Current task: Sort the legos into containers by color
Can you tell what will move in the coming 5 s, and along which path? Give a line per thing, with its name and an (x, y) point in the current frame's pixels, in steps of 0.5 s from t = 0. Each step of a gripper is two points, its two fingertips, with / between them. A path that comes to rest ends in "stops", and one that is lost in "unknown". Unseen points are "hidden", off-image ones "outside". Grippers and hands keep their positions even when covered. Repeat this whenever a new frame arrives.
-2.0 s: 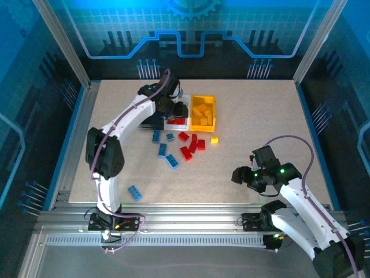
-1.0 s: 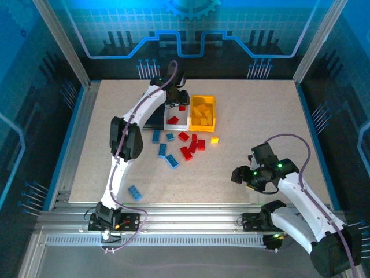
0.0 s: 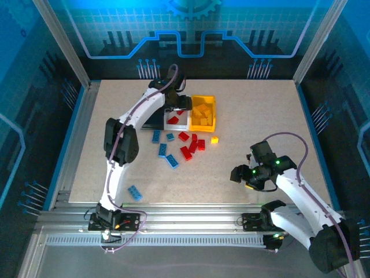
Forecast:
long red lego brick: (186, 153) (186, 153) (186, 153) (186, 153) (186, 153) (183, 144) (180, 134) (177, 125) (180, 111) (181, 115) (179, 116)
robot's left gripper: (175, 109)/(188, 108) (170, 131)/(184, 130) (176, 151)/(193, 153) (180, 151)/(195, 152) (179, 154)/(191, 155) (179, 156)/(186, 156) (178, 157)/(184, 157) (175, 127)/(182, 126) (178, 111)/(184, 110) (176, 111)/(185, 108) (173, 114)/(187, 112)
robot's right gripper: (232, 179)/(245, 185) (222, 175)/(235, 179) (218, 165)/(231, 169) (227, 171)/(240, 176) (228, 172)/(241, 177) (229, 174)/(241, 179) (229, 174)/(241, 179) (229, 173)/(241, 178) stops

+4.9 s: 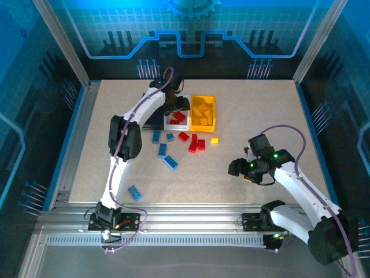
red lego brick: (193, 147) (193, 147) hidden (193, 147) (192, 148) (188, 141) (183, 130) (177, 118) stops
robot's left gripper: (174, 113)/(186, 110) (179, 127)/(194, 128) (183, 148)/(198, 153) (186, 149)/(197, 153) (188, 147)/(195, 150) (186, 152)/(192, 154) (175, 114)/(181, 114) (173, 109)/(181, 109) (164, 117)/(177, 115) (151, 135)/(165, 133) (148, 142)/(164, 139)
robot's right gripper: (230, 172)/(243, 177) (229, 168)/(242, 174) (228, 169)/(241, 175) (229, 169)/(242, 175) (230, 171)/(242, 177) (229, 171)/(241, 177) (228, 169)/(240, 175) (226, 169)/(238, 174) (207, 148)/(219, 152) (198, 140)/(209, 142) (198, 142)/(208, 144)

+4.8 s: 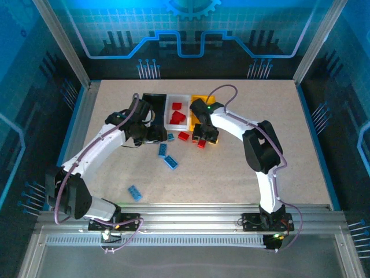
red lego brick: (202, 142) (203, 145) (204, 147) (205, 150) hidden hidden hidden (184, 108) (184, 108) hidden hidden
robot's left gripper: (148, 141)/(164, 138) (148, 144)/(164, 142) (149, 145)/(164, 143) (148, 146)/(164, 144) (148, 150)/(163, 147) (149, 154)/(164, 149) (149, 154)/(164, 148) (146, 155)/(162, 149) (158, 152)/(174, 148) (177, 143)/(191, 138) (185, 131)/(196, 130)
robot's right gripper: (198, 140)/(209, 142) (200, 144)/(208, 146) (201, 147)/(209, 148) (202, 152)/(207, 152) (180, 132)/(185, 132) (175, 120)/(180, 120) (178, 106)/(183, 107) (179, 109)/(188, 111) (201, 136)/(213, 137) (219, 166)/(228, 167) (222, 169)/(231, 170)

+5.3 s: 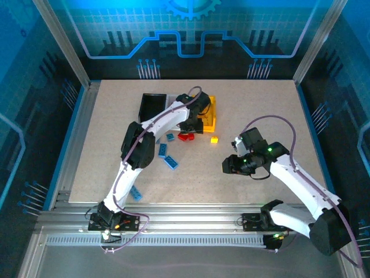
small red lego brick: (191, 136) (191, 136) (192, 136) (193, 136) (193, 140) (197, 146) (195, 132) (184, 112) (179, 102) (179, 108) hidden
robot's left gripper: (187, 134)/(197, 134) (187, 136)/(197, 136) (189, 135)/(198, 135) (190, 136)/(196, 136) (190, 140)/(195, 140) (194, 147)/(199, 146) (197, 135)/(202, 133) (177, 107)/(181, 103) (177, 103)/(181, 99) (172, 113)/(180, 107) (177, 134)/(190, 135)

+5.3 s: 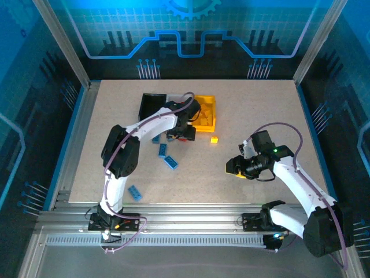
red lego brick: (183, 137) (182, 137) (181, 138) (183, 141) (184, 143) (179, 128) (177, 116) (179, 116) stops
robot's left gripper: (175, 137)/(189, 139) (177, 138)/(191, 140) (175, 135)/(188, 138) (179, 137)/(189, 139) (182, 140)/(188, 141) (178, 145)/(185, 144) (175, 104)/(181, 101) (173, 113)/(182, 110) (168, 120)/(179, 117) (177, 143)/(189, 140) (180, 138)/(194, 134)
robot's right gripper: (226, 171)/(235, 174) (227, 171)/(236, 175) (227, 173)/(236, 176) (227, 173)/(236, 176) (227, 172)/(236, 176) (227, 173)/(235, 176) (228, 173)/(236, 176) (230, 174)/(239, 177) (229, 171)/(239, 175) (226, 160)/(238, 164) (224, 149)/(238, 152)

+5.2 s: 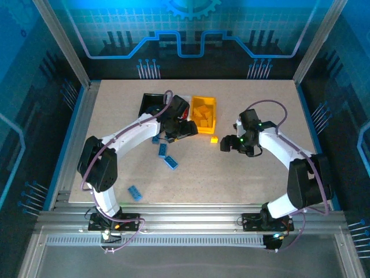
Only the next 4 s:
small yellow lego brick: (214, 140) (214, 140) (214, 140) (214, 140) (215, 137) (197, 119) (197, 121) stops
robot's left gripper: (179, 138)/(194, 134) (175, 143)/(190, 138) (167, 149)/(182, 143) (162, 154)/(177, 147) (163, 154)/(177, 147) (146, 165)/(164, 156) (127, 186)/(146, 172) (126, 200)/(142, 186) (133, 196)/(144, 186)
robot's right gripper: (223, 149)/(239, 152) (217, 145)/(231, 147) (211, 140)/(224, 140) (210, 139)/(218, 138) (212, 136)/(219, 136) (202, 113)/(209, 114) (202, 115)/(215, 117) (208, 151)/(219, 152) (211, 156)/(221, 156)

